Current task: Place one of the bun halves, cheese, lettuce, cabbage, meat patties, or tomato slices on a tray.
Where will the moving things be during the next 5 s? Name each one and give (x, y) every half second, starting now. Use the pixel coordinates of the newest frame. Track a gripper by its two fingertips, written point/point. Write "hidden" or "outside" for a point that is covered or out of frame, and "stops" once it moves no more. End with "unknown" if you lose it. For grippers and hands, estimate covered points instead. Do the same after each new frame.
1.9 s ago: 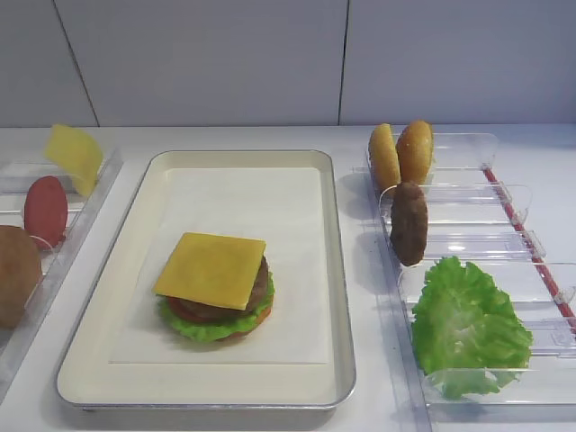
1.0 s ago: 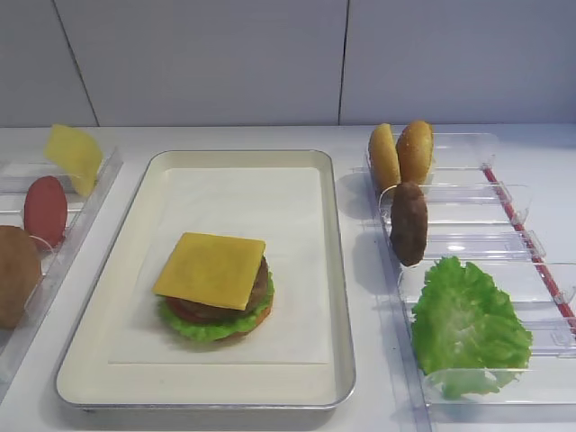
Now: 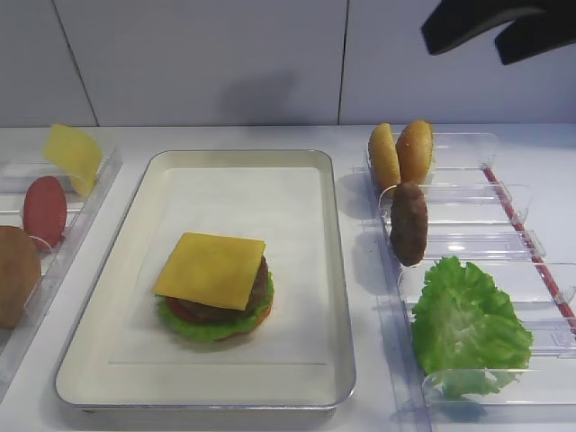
sesame bun half: (384, 158) (384, 158) (384, 158) (384, 158) (384, 158) (385, 158) (389, 158) (390, 107) (399, 67) (421, 129) (356, 176)
robot's right gripper: (435, 33)/(490, 42) (356, 58)/(408, 59) (348, 111)/(393, 114) (356, 139)/(397, 140) (365, 137)/(397, 137) (367, 141)/(394, 141) (373, 139)/(392, 138) (373, 62)/(393, 62) (378, 33)/(400, 34) (406, 96)/(429, 98) (343, 121)/(363, 128)

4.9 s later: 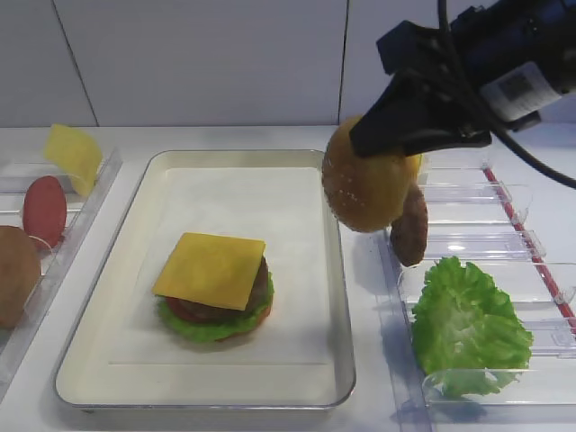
sesame bun half: (367, 174) (295, 186) (223, 199) (199, 233) (200, 244) (204, 249) (209, 255) (214, 257) (218, 258) stops
robot's right gripper: (354, 136)/(374, 141) (269, 135)/(285, 149) (231, 161)/(242, 178) (209, 195)/(219, 211) (211, 208)/(221, 223) (213, 216)/(224, 231) (213, 212)/(232, 234) (210, 206)/(236, 234) (223, 217)/(254, 235) (239, 210)/(272, 222) (310, 144)/(347, 140)

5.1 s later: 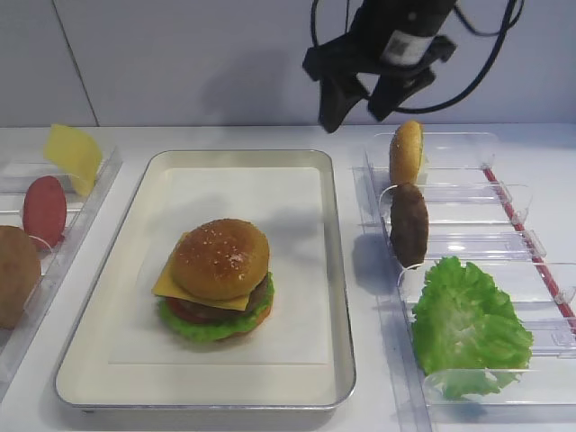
robot's right gripper: (331, 123)/(368, 115) (434, 45)/(485, 27) outside outside outside stops

